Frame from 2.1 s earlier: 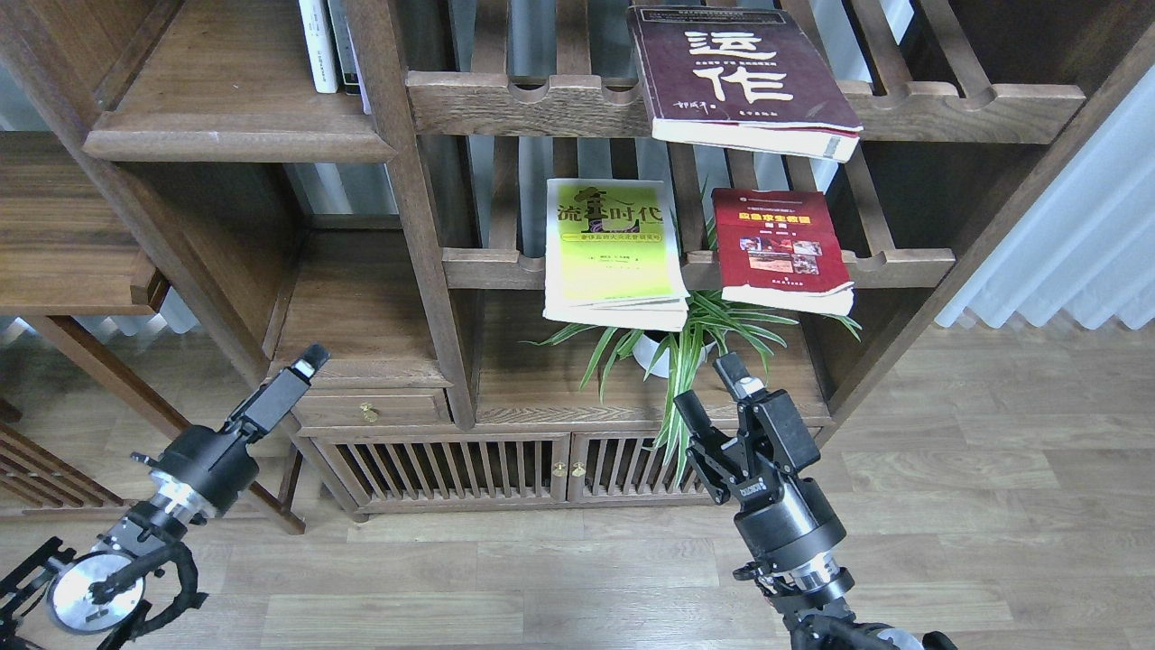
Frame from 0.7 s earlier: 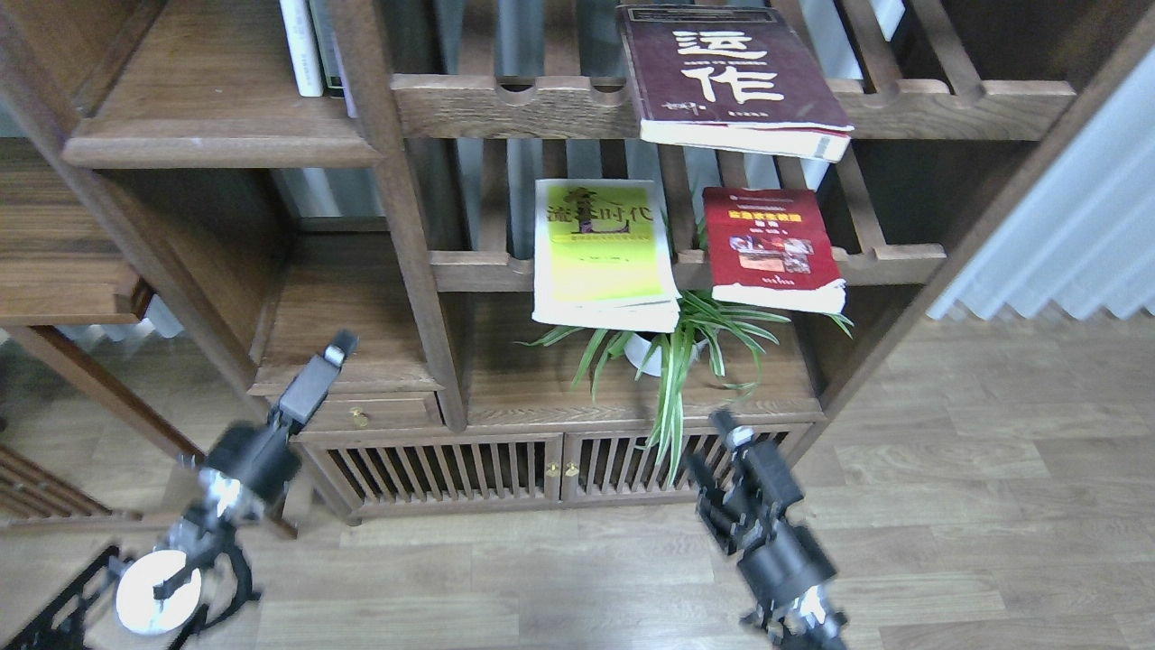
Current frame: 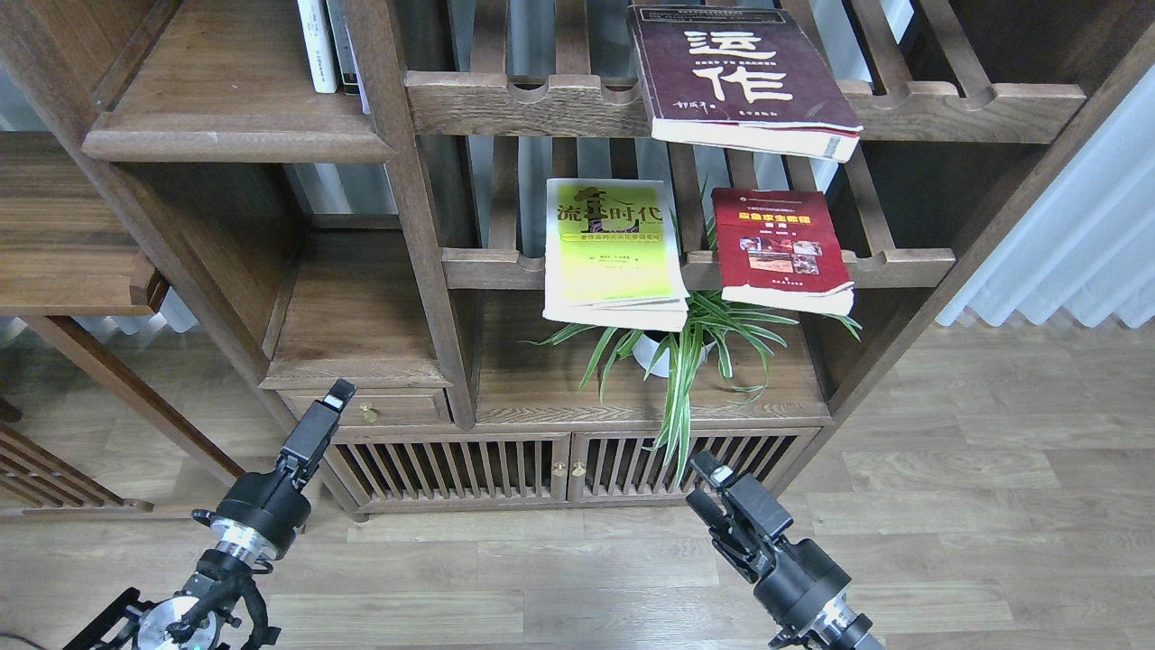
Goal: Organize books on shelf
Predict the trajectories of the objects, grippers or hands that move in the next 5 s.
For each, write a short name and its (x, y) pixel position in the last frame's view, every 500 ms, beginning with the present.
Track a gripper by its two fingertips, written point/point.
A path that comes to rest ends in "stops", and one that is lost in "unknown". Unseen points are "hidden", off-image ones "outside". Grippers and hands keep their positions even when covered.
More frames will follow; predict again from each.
red book: (781, 249) (781, 249) (781, 249) (782, 247) (785, 237) (785, 236) (801, 238) (866, 317) (828, 527) (544, 549) (500, 579)
left gripper: (343, 386)/(337, 397) (321, 383)/(318, 394) (280, 371)/(278, 382) (269, 369)/(269, 380) (258, 373)/(258, 384) (251, 379)/(251, 390) (234, 393)/(234, 404) (251, 413)/(251, 424) (299, 479)/(298, 499) (298, 552)/(282, 607) (378, 576)/(365, 630)
right gripper: (702, 459)/(695, 498) (742, 414)/(722, 455) (761, 326)/(735, 370) (770, 254)/(739, 301) (778, 289)/(755, 336) (794, 253)/(774, 301) (818, 257)/(812, 286) (885, 350)/(878, 373) (851, 547)/(845, 569) (580, 560)/(584, 580) (538, 592)/(542, 610)

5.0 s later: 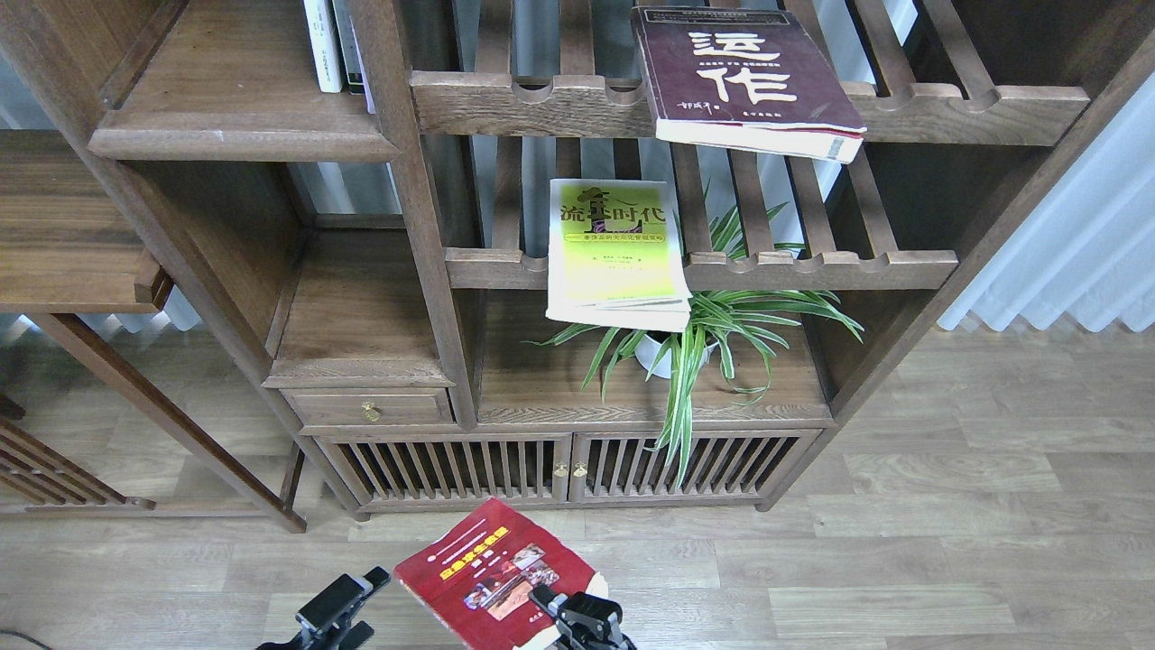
red book: (500, 580) (485, 598) (478, 610) (471, 623) (382, 600) (280, 521) (290, 478) (209, 525) (228, 372) (136, 115) (63, 17)
left gripper: (379, 576)/(366, 630) (405, 583)/(394, 627) (424, 598)/(413, 629) (442, 612)/(433, 632) (361, 582)/(357, 597) (264, 488)/(262, 502) (278, 446)/(277, 461) (188, 507)/(191, 520) (195, 365)/(200, 376) outside outside
right gripper: (538, 592)/(541, 610) (527, 614)/(532, 629) (524, 623)/(528, 638) (522, 632)/(525, 646) (580, 617)/(584, 648) (590, 583)/(601, 633) (594, 570)/(605, 620) (623, 536)/(628, 587) (632, 544)/(637, 596) (642, 554)/(649, 606) (642, 558)/(649, 610)

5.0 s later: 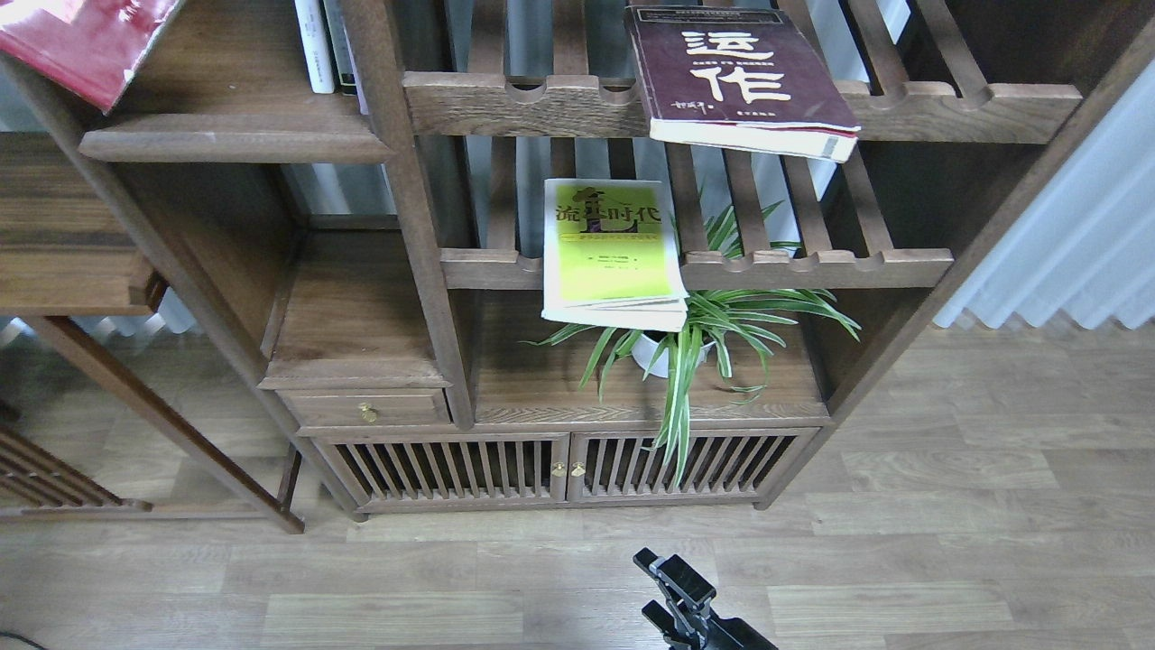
red book: (65, 18) (38, 8) (26, 1) hidden hidden hidden hidden (256, 29) stops
right gripper: (643, 558)/(650, 610) (637, 556)/(645, 609) (635, 556)/(641, 608) (630, 552)/(635, 606) (624, 548)/(628, 603) (619, 545)/(621, 599) (623, 538)/(624, 592) (626, 530)/(624, 584) (631, 484)/(620, 537) (638, 432)/(619, 484) (639, 394)/(617, 444)

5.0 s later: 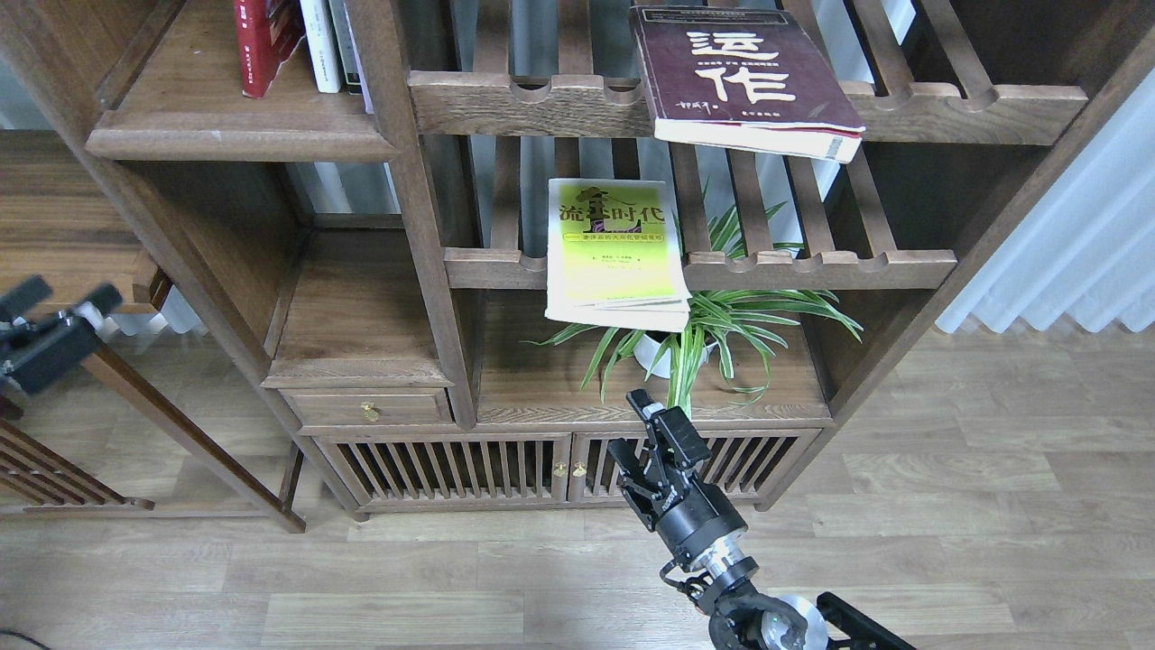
yellow-green book: (614, 251) (614, 251) (614, 251) (614, 251) (614, 251) (614, 251) (614, 251) (614, 251) (604, 252) (588, 254) (570, 259)
left gripper: (110, 292)/(40, 285) (110, 327)/(40, 326) (110, 361)/(40, 367) (110, 367)/(40, 374) (107, 371)/(40, 378) (104, 371)/(35, 377) (97, 367)/(27, 375) (93, 363)/(22, 372) (91, 363)/(20, 372) (88, 363)/(18, 372) (99, 379)/(37, 393)
right gripper: (637, 395)/(615, 446) (657, 377)/(635, 425) (677, 359)/(655, 404) (643, 384)/(637, 427) (621, 309)/(623, 352) (611, 281)/(621, 326) (614, 276)/(624, 314) (615, 267)/(624, 295) (606, 271)/(615, 296) (591, 280)/(599, 304) (578, 297)/(585, 321)

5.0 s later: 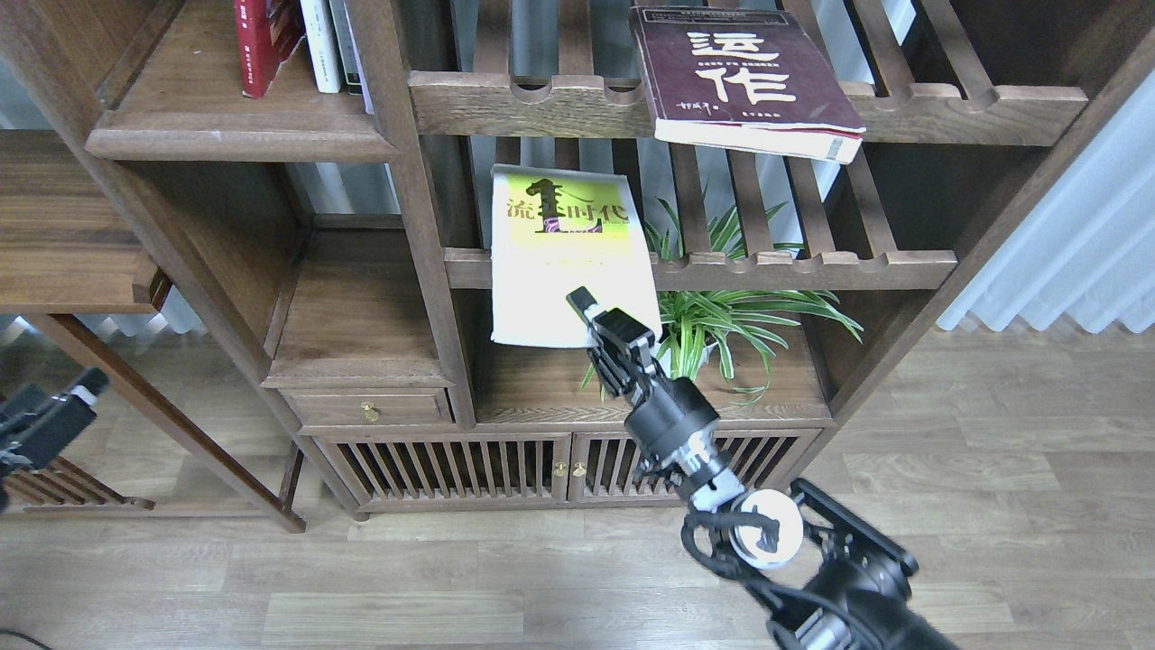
yellow-green book: (570, 256) (570, 442) (484, 528) (458, 540) (470, 549) (458, 578) (462, 594) (454, 590) (439, 577) (384, 561) (328, 481)
left gripper: (97, 377)/(34, 392) (207, 452)/(186, 462) (306, 506)/(304, 538) (350, 509)/(348, 556) (348, 502)/(338, 551) (374, 513)/(359, 558) (415, 542)/(404, 569) (402, 544)/(395, 562) (385, 554)/(380, 568) (341, 525)/(337, 540) (294, 438)/(292, 452)
right gripper: (577, 294)/(585, 318) (584, 475)/(589, 496) (508, 568)/(515, 586) (478, 592)/(485, 610) (483, 589)/(489, 607) (471, 614)/(478, 630) (469, 634)/(476, 648) (470, 632)/(477, 648) (495, 589)/(506, 628) (532, 594)/(544, 634) (578, 559)/(587, 601)

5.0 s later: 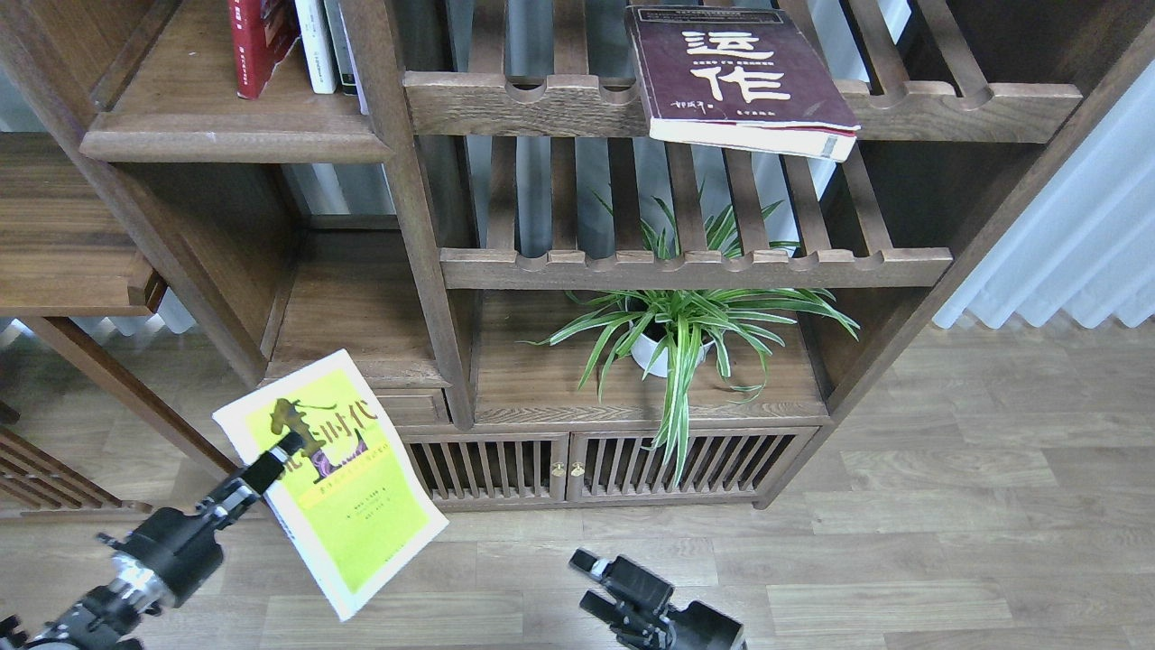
yellow-green book: (330, 482) (192, 415) (97, 256) (65, 44) (52, 5) hidden (79, 0) (159, 0) (209, 0) (211, 2) (203, 32)
left gripper: (296, 439)/(294, 453) (146, 385)/(149, 398) outside outside outside outside outside outside outside outside outside
right gripper: (577, 560)/(587, 601) (598, 519)/(601, 562) (601, 509)/(604, 554) (596, 515)/(598, 562) (597, 513)/(599, 560) (600, 508)/(602, 555) (599, 504)/(600, 551) (597, 500)/(597, 549) (597, 497)/(597, 545) (603, 505)/(603, 554) (617, 491)/(614, 540)

